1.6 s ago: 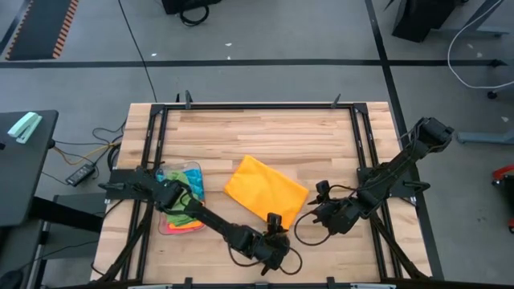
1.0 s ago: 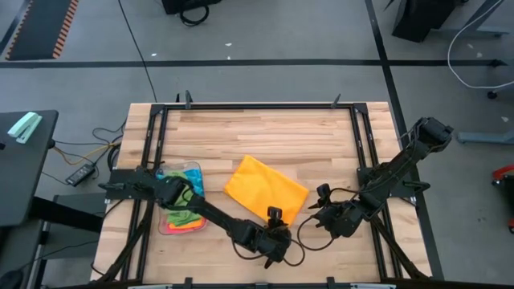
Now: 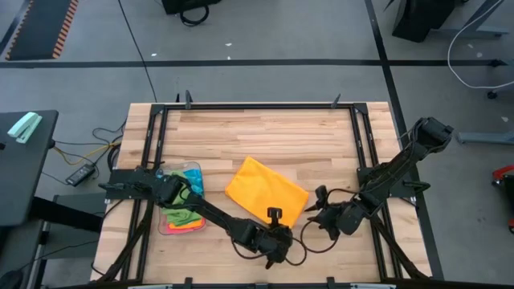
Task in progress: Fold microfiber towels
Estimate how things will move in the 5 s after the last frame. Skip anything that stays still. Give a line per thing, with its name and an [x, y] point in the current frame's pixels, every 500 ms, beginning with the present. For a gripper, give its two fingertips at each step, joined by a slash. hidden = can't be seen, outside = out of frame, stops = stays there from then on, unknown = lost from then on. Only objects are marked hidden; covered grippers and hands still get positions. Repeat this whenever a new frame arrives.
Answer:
orange microfiber towel: [267, 193] [267, 193] [267, 193] [268, 193] [268, 193] [268, 193] [268, 193] [268, 197] [267, 200] [273, 205] [283, 210]
robot's left gripper: [289, 228]/[289, 229] [290, 225]/[290, 226] [292, 222]/[292, 222] [294, 221]/[294, 221] [289, 218]/[292, 231] [291, 215]/[292, 224] [294, 221]/[294, 222] [292, 222]/[292, 223] [287, 221]/[287, 222] [284, 214]/[284, 216] [281, 210]/[281, 211]
robot's right gripper: [307, 218]/[305, 210] [300, 228]/[297, 219] [293, 226]/[290, 216] [290, 221]/[289, 218] [290, 220]/[290, 220] [290, 220]/[290, 220] [291, 221]/[290, 220] [297, 218]/[295, 213] [304, 220]/[300, 211] [313, 225]/[309, 214] [318, 217]/[316, 204]

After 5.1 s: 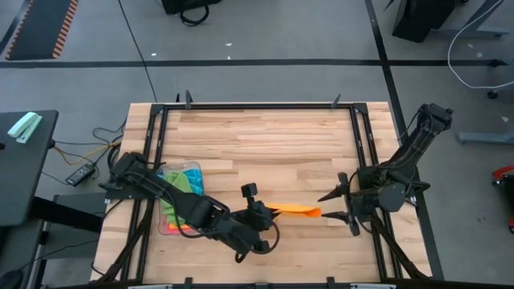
orange microfiber towel: [285, 211] [284, 218] [280, 212] [277, 197] [278, 206] [279, 215] [281, 219] [287, 208] [292, 197] [294, 190] [302, 186]
robot's left gripper: [280, 210]/[280, 211] [280, 209]/[280, 210] [279, 192]/[279, 192] [282, 174]/[282, 174] [286, 173]/[287, 174] [286, 195]/[287, 196] [285, 201]/[286, 202] [283, 185]/[284, 186] [293, 174]/[294, 175] [298, 169]/[299, 171] [298, 172]/[299, 174]
robot's right gripper: [321, 215]/[317, 201] [314, 218]/[309, 198] [308, 219]/[305, 200] [301, 208]/[302, 193] [297, 199]/[301, 184] [298, 202]/[301, 187] [294, 207]/[296, 191] [299, 216]/[300, 200] [303, 231]/[299, 215] [291, 212]/[293, 197] [304, 190]/[312, 180]

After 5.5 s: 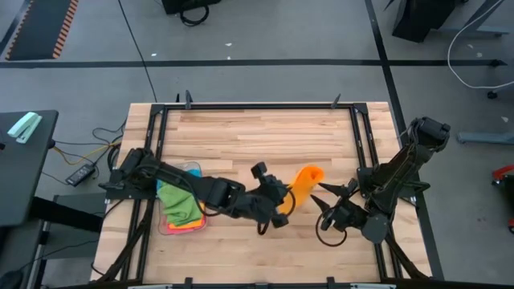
orange microfiber towel: [300, 189] [288, 206] [287, 208] [288, 214] [288, 214] [289, 214] [288, 212] [287, 213] [289, 213] [295, 219] [299, 257]
robot's left gripper: [291, 185]/[292, 186] [284, 201]/[285, 202] [282, 218]/[282, 219] [282, 217]/[282, 218] [283, 213]/[283, 213] [282, 209]/[283, 210] [284, 203]/[284, 203] [284, 197]/[284, 198] [287, 202]/[288, 203] [295, 216]/[295, 216] [299, 248]/[299, 249]
robot's right gripper: [311, 194]/[319, 182] [298, 206]/[299, 193] [296, 214]/[294, 202] [294, 215]/[292, 202] [306, 214]/[304, 201] [313, 221]/[310, 208] [314, 213]/[313, 200] [317, 210]/[317, 197] [318, 211]/[318, 199] [324, 215]/[323, 203] [339, 243]/[333, 229]

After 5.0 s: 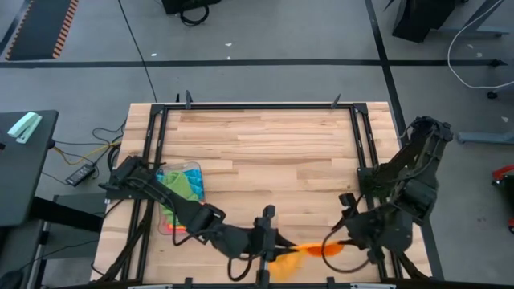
orange microfiber towel: [299, 257] [297, 225] [295, 222] [295, 221] [289, 219] [287, 218] [289, 218] [290, 219] [291, 226] [294, 238] [296, 191]
robot's left gripper: [299, 248]/[299, 249] [296, 222]/[296, 223] [292, 217]/[292, 218] [293, 216]/[294, 218] [294, 210]/[294, 210] [294, 208]/[295, 209] [291, 209]/[292, 210] [290, 209]/[290, 210] [286, 221]/[286, 221] [286, 232]/[286, 234] [292, 160]/[292, 160]
robot's right gripper: [339, 243]/[333, 229] [335, 226]/[331, 213] [333, 224]/[329, 211] [314, 224]/[311, 205] [299, 217]/[298, 196] [299, 212]/[299, 201] [309, 214]/[309, 209] [316, 215]/[315, 211] [318, 220]/[318, 220] [327, 229]/[326, 228] [313, 153]/[313, 152]

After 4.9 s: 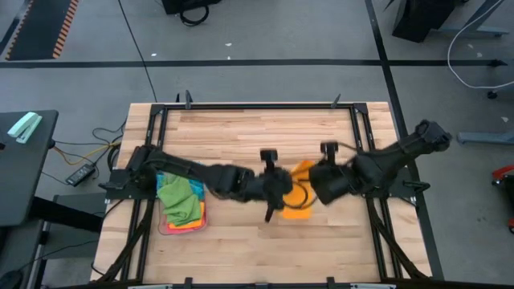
orange microfiber towel: [298, 190] [289, 195] [281, 199] [282, 200] [283, 199] [282, 196] [280, 194] [280, 194] [280, 194] [278, 196] [277, 197]
robot's left gripper: [290, 173]/[290, 175] [284, 166]/[284, 166] [282, 225]/[282, 226] [275, 213]/[275, 214] [261, 194]/[262, 195] [257, 196]/[258, 197] [251, 193]/[256, 202] [255, 204]/[255, 213] [268, 195]/[267, 201] [269, 180]/[267, 185] [269, 172]/[268, 175]
robot's right gripper: [315, 169]/[315, 169] [309, 155]/[309, 155] [315, 210]/[315, 210] [304, 198]/[304, 197] [294, 181]/[294, 181] [291, 179]/[290, 176] [296, 172]/[294, 164] [292, 195]/[289, 187] [286, 198]/[282, 190] [302, 200]/[300, 192] [314, 207]/[314, 198]

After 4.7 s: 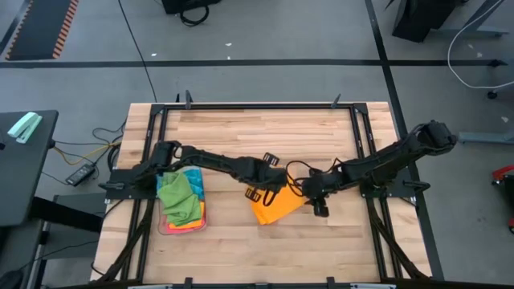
robot's left gripper: [269, 175]/[267, 179] [275, 178]/[274, 180] [291, 174]/[289, 182] [291, 166]/[288, 177] [289, 166]/[286, 175] [282, 174]/[280, 182] [285, 181]/[283, 186] [278, 186]/[278, 186] stops
robot's right gripper: [305, 204]/[304, 196] [316, 209]/[315, 201] [315, 207]/[314, 198] [310, 220]/[308, 210] [302, 217]/[300, 211] [301, 218]/[300, 213] [301, 218]/[300, 213] [300, 197]/[301, 193] [292, 197]/[295, 186] [288, 191]/[292, 180] [286, 192]/[288, 184]

